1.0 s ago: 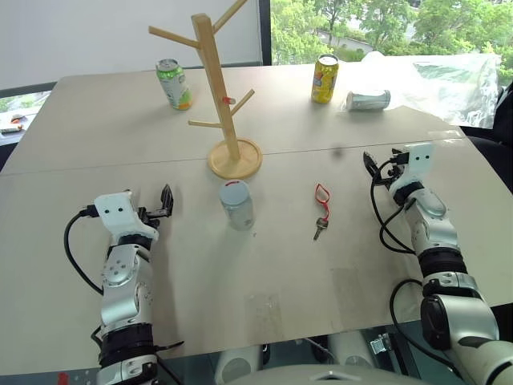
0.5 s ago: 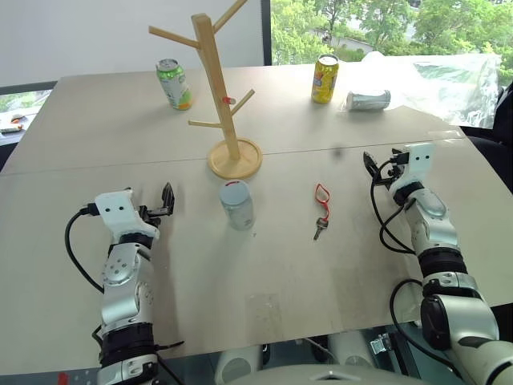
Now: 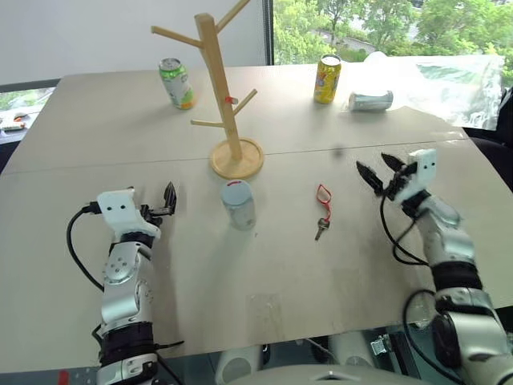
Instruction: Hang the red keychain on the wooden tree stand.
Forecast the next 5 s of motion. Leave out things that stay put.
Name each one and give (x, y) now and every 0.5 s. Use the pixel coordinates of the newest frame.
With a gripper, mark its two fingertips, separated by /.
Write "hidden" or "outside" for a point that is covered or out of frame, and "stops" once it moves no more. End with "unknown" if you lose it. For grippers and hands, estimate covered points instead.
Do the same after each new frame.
clear jar with gray lid: (238, 205) (236, 205) (242, 204) (242, 204) (242, 204) (242, 204) (242, 204) (194, 183) (125, 181) (95, 188) (71, 193)
left gripper: (131, 187)/(171, 181) (169, 169)/(205, 176) (202, 109)/(240, 129) (235, 154)/(266, 180) (240, 166)/(269, 190) (237, 184)/(270, 205) (235, 188)/(265, 207) (180, 176)/(212, 177) (106, 172)/(141, 165) (76, 179)/(115, 168) (50, 189)/(94, 176)
right gripper: (357, 161)/(381, 153) (351, 260)/(356, 225) (347, 264)/(351, 228) (346, 261)/(351, 226) (346, 259)/(352, 225) (345, 257)/(351, 222) (343, 257)/(350, 220) (341, 253)/(348, 215) (336, 242)/(345, 204) (333, 236)/(343, 199) (331, 232)/(341, 194)

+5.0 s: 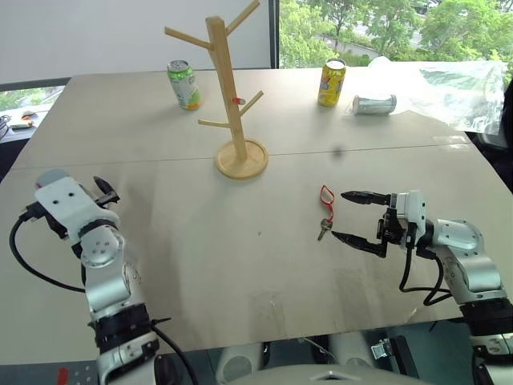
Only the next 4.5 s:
clear jar with gray lid: (71, 193) (67, 197) (61, 201) stops
red keychain with key: (326, 212) (324, 211) (321, 211) (320, 211) (318, 210) (302, 177) (264, 120) (238, 110) (232, 115) (225, 120)
left gripper: (50, 189)/(94, 176) (116, 214)/(155, 212) (229, 221)/(257, 247) (241, 232)/(266, 266) (244, 230)/(269, 264) (232, 192)/(265, 218) (209, 136)/(252, 150) (203, 133)/(247, 143) stops
right gripper: (331, 232)/(341, 194) (328, 215)/(344, 185) (319, 200)/(345, 182) (313, 215)/(334, 202) (315, 212)/(323, 205) (303, 179)/(306, 174) (267, 124)/(270, 119) (242, 114)/(245, 108) (236, 115)/(245, 103) (231, 115)/(250, 95)

